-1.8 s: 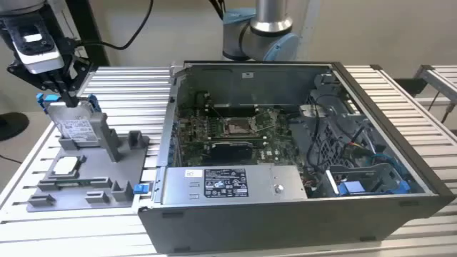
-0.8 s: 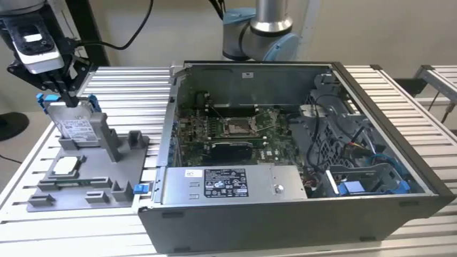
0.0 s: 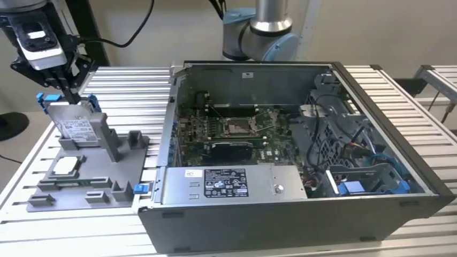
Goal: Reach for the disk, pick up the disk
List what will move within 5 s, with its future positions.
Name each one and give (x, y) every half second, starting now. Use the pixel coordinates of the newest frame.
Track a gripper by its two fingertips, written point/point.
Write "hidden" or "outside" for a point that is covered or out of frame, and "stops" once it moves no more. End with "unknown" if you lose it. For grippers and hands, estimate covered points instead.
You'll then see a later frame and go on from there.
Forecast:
black two-finger gripper: (72, 104)/(77, 103) (69, 100)/(74, 100) (65, 97)/(71, 97) (62, 95)/(68, 94) (58, 94)/(64, 94) (55, 94)/(60, 93) (51, 93)/(56, 92) stops

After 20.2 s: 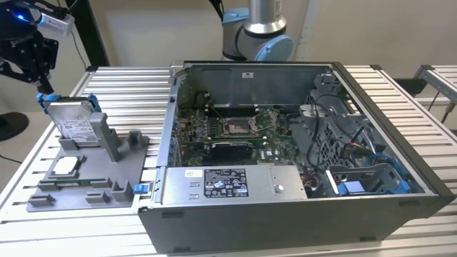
black two-finger gripper: (46, 94)/(49, 91) (46, 94)/(49, 91) (45, 94)/(48, 91) (45, 94)/(48, 91) (45, 94)/(47, 91) (44, 94)/(48, 90) (42, 96)/(49, 87) (40, 97)/(51, 85) (38, 99)/(53, 82) (38, 101)/(54, 82) (40, 104)/(56, 85)

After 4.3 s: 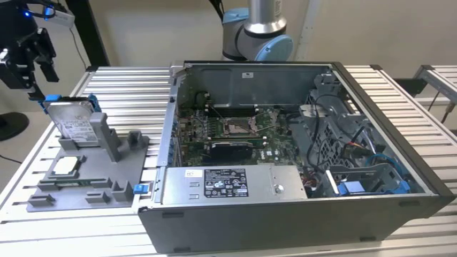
black two-finger gripper: (37, 100)/(54, 81) (40, 103)/(56, 83) (42, 106)/(58, 86) (44, 108)/(60, 89) (47, 111)/(62, 92) (50, 114)/(64, 95) (53, 116)/(66, 98) (54, 119)/(67, 101) (55, 120)/(68, 102) (56, 122)/(69, 105) (57, 125)/(69, 108)

